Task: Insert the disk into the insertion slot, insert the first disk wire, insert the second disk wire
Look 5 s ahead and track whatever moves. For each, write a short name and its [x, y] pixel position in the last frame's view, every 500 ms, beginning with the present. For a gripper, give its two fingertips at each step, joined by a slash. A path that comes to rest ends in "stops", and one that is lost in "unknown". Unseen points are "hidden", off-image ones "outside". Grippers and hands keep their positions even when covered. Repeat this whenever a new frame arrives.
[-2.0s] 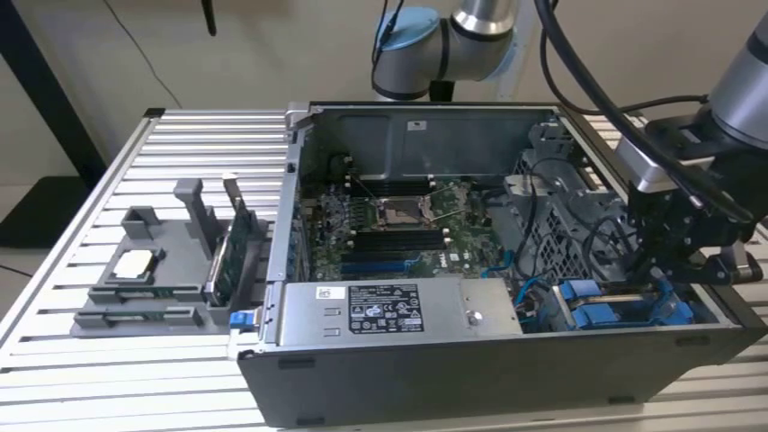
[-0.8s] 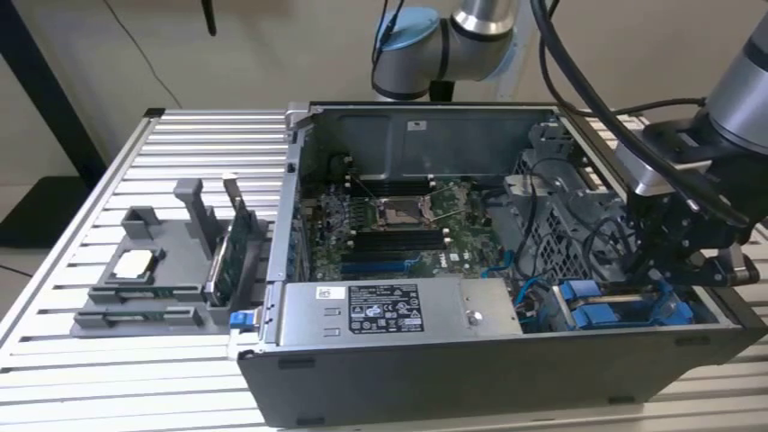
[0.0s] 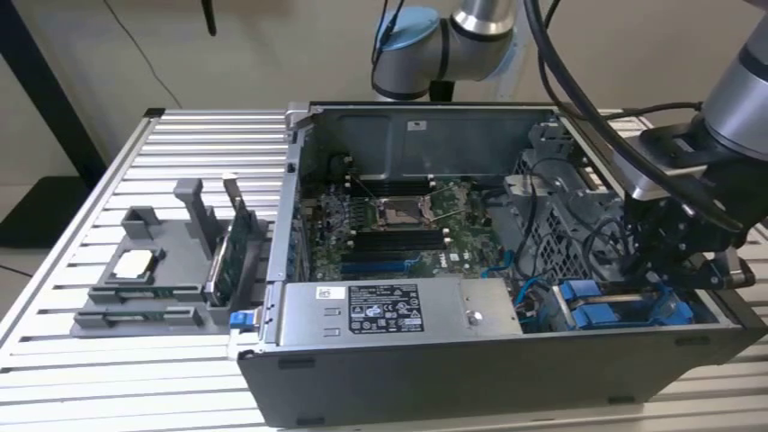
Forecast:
black disk cable: [604, 245] [604, 245] [606, 244] [610, 242] [614, 241] [616, 239] [620, 238] [623, 236] stops
gripper: [634, 276]/[640, 284] [632, 273]/[642, 288] [636, 267]/[647, 281] [641, 261]/[652, 275] [645, 256]/[655, 271] [647, 254]/[657, 268] [649, 250]/[660, 264] [652, 246]/[664, 260] [655, 242]/[667, 257] stops

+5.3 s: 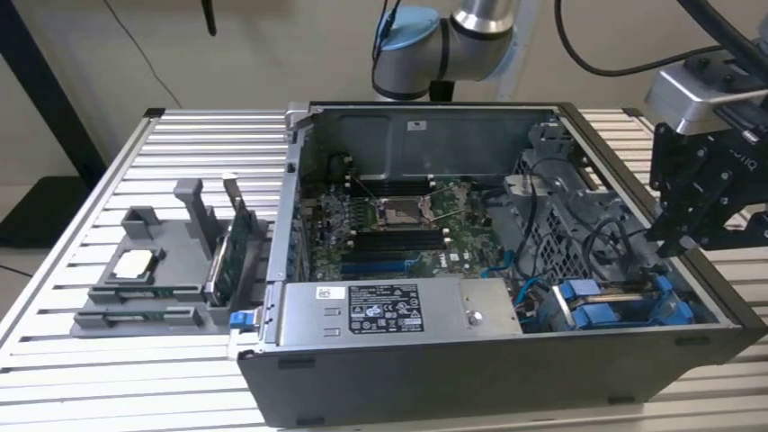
gripper: [659, 238]/[670, 252] [659, 237]/[671, 252] [661, 235]/[673, 250] [664, 234]/[676, 248] [668, 234]/[680, 248] [672, 233]/[685, 248] [677, 233]/[689, 247] [679, 232]/[691, 246] stops

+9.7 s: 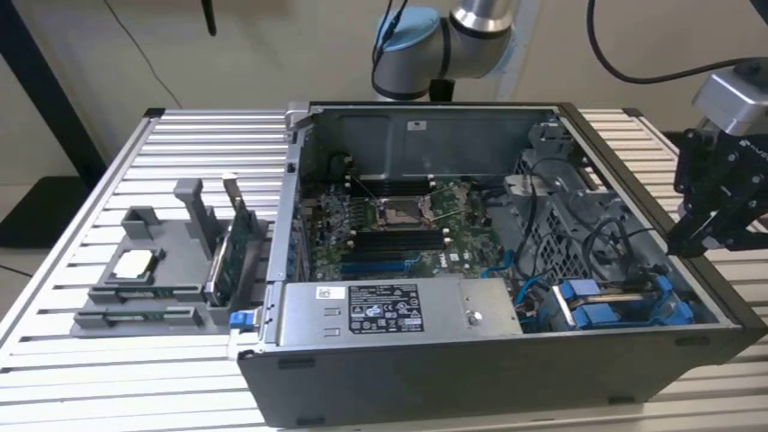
black disk cable: [626, 236] [626, 236] [626, 236] [626, 236] [626, 236] [625, 235] [623, 233] [619, 229] [613, 226] [605, 224] [594, 223]
gripper: [678, 239]/[690, 253] [676, 240]/[687, 254] [675, 240]/[686, 253] [678, 244]/[683, 250] [677, 244]/[682, 250] [677, 244]/[681, 249] [672, 242]/[676, 247] [666, 236]/[670, 241] [659, 231]/[663, 236] [646, 229]/[650, 234] [630, 229]/[633, 234]

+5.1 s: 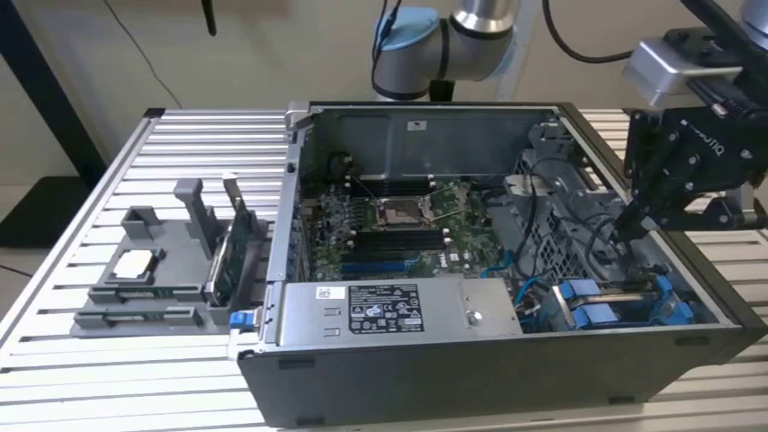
gripper: [626, 229]/[630, 234] [617, 229]/[620, 235] [615, 230]/[619, 235] [615, 230]/[618, 235] [615, 230]/[618, 235] [615, 231]/[618, 236] [615, 234]/[618, 240] [613, 240]/[616, 245] [614, 245]/[617, 251] stops

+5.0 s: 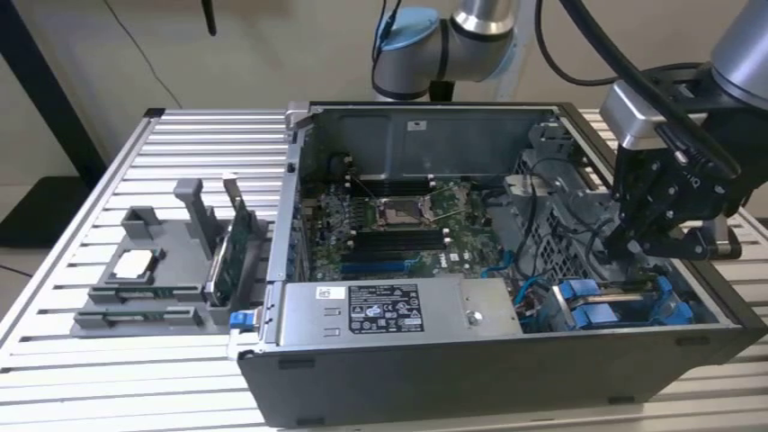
gripper: [617, 249]/[620, 254] [616, 250]/[619, 255] [616, 250]/[619, 256] [616, 250]/[619, 256] [617, 252]/[619, 257] [621, 255]/[624, 260] [621, 259]/[624, 265] [622, 263]/[625, 269] [623, 266]/[626, 271] stops

